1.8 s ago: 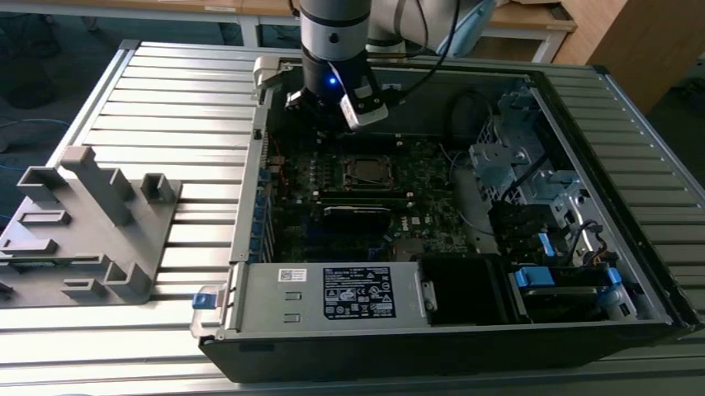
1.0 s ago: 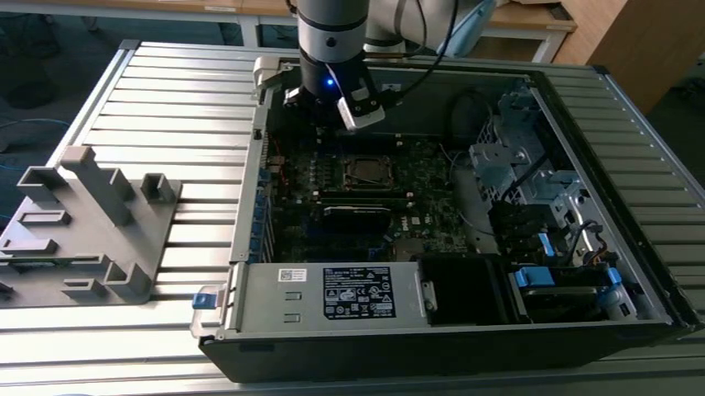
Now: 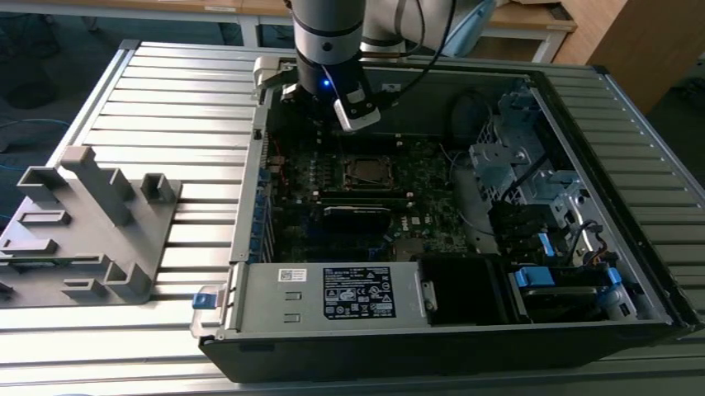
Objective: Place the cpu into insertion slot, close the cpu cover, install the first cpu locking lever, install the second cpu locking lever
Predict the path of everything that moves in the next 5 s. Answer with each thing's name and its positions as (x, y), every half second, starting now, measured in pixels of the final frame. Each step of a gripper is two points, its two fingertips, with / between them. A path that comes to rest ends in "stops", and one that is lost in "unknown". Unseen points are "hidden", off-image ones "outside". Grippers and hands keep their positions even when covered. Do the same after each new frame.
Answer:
metal cpu locking lever: (337, 142) (340, 141) (344, 141) (350, 141) (360, 145) stops
gripper: (332, 137)/(331, 137) (333, 137)/(332, 137) (339, 136)/(338, 136) (347, 136)/(347, 136) (351, 136)/(351, 136) (352, 137)/(352, 137) (356, 139)/(356, 139) (363, 140)/(363, 140) stops

